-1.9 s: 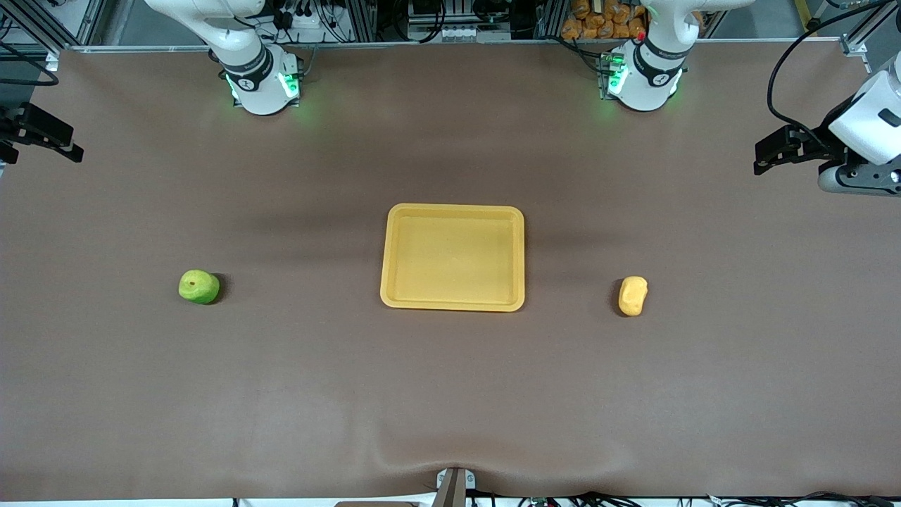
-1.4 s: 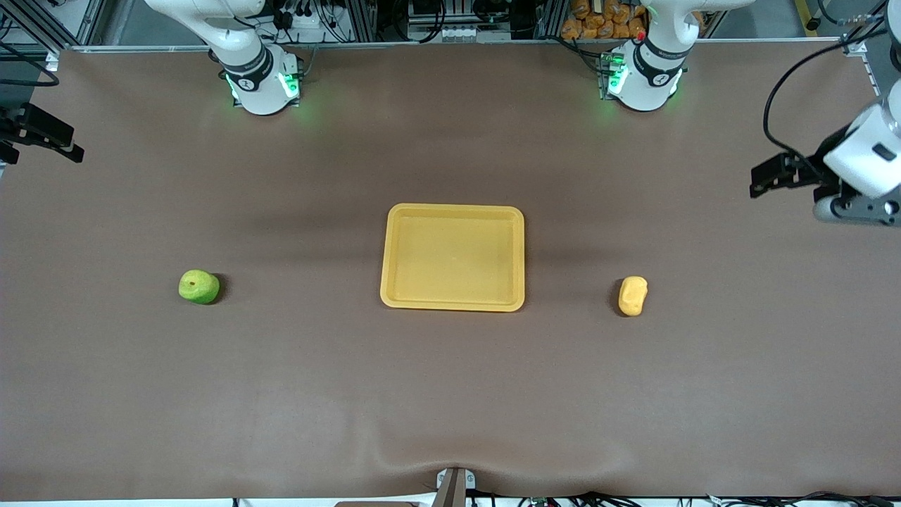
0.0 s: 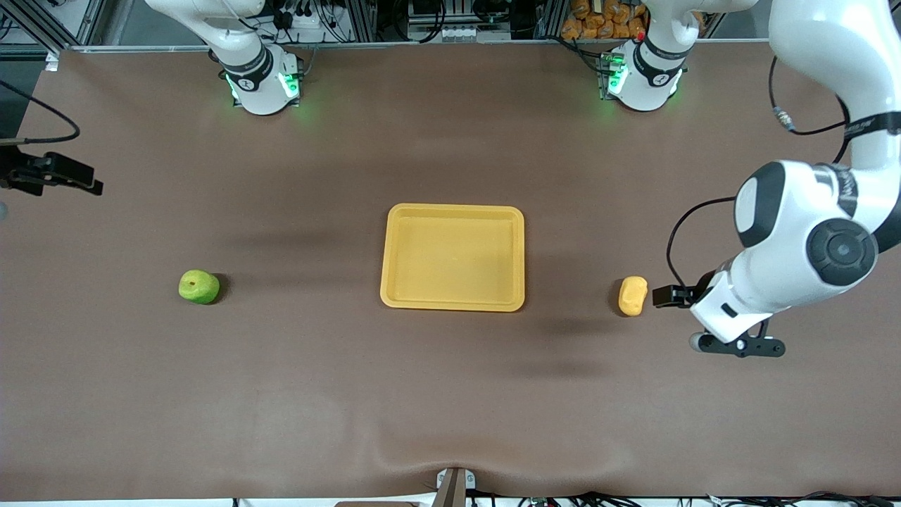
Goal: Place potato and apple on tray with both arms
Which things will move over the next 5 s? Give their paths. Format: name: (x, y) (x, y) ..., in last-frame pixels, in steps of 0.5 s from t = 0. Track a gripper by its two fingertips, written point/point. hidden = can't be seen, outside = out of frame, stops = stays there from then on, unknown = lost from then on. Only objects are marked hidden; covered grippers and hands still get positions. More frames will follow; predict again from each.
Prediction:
yellow potato: (633, 296) (633, 296) (633, 296) (633, 296) (632, 296) (631, 296) (629, 298) (618, 312) (611, 321) hidden hidden
robot's left gripper: (661, 307)/(709, 309) (644, 310)/(688, 312) (615, 313)/(655, 317) (610, 308)/(648, 314) (610, 298)/(647, 304) (614, 302)/(642, 307) (620, 307)/(640, 310) (617, 325)/(638, 324) (591, 333)/(613, 329) (556, 317)/(577, 312) (539, 300)/(560, 293)
robot's right gripper: (46, 190)/(101, 190) (27, 198)/(82, 197) (43, 213)/(94, 211) (60, 231)/(109, 229) (94, 245)/(139, 243) (119, 255)/(160, 254) (148, 276)/(185, 275) (159, 283)/(195, 283) (175, 287)/(210, 288) (185, 287)/(218, 289) (189, 288)/(218, 289)

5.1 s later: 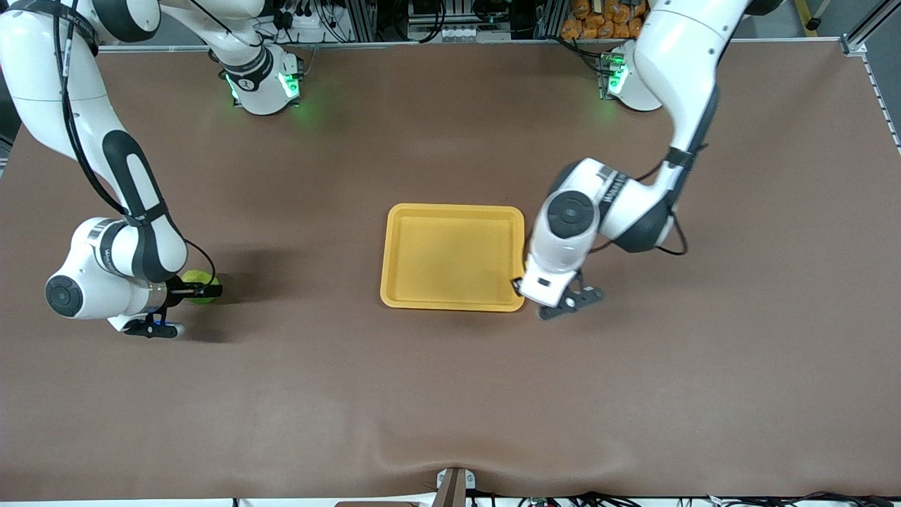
green apple: (198, 287) (214, 287) (231, 287) (255, 285) (291, 280) (327, 274) (369, 262) (399, 258) (409, 259) stops
robot's left gripper: (530, 293)/(551, 285) (502, 271)/(522, 265) (496, 265)/(516, 261) (493, 262)/(512, 258) (482, 267)/(516, 259) (512, 292)/(551, 279) (571, 294)/(615, 286) (650, 280)/(697, 279) (668, 251)/(716, 252) (692, 243)/(743, 248) (727, 214)/(785, 219)
robot's right gripper: (189, 287)/(219, 289) (195, 287)/(225, 290) (220, 286)/(251, 291) (235, 286)/(265, 293) (275, 278)/(306, 288) (313, 271)/(343, 285) (357, 255)/(387, 271) (389, 252)/(417, 268) (397, 250)/(425, 266) stops

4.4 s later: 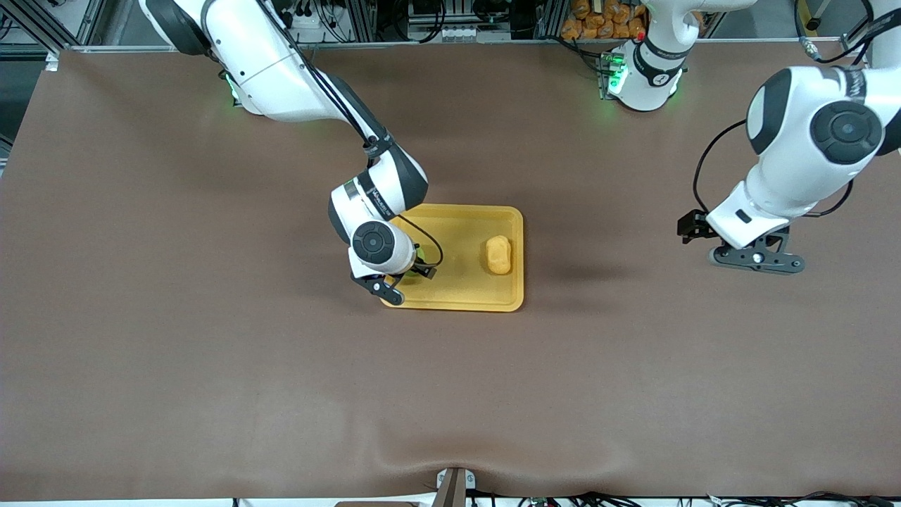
robot's left gripper: (687, 244)/(737, 250) (719, 221)/(775, 225) (749, 208)/(808, 210) (740, 190)/(799, 193) (743, 189)/(803, 193) (744, 198)/(805, 203) stops
robot's right gripper: (395, 251)/(424, 268) (396, 255)/(427, 273) (378, 256)/(411, 275) (346, 266)/(380, 288) (287, 276)/(323, 299) (220, 276)/(260, 296) (131, 273)/(173, 288) (82, 244)/(131, 257) (44, 204)/(96, 216) (29, 162)/(87, 167) (39, 166)/(96, 170)

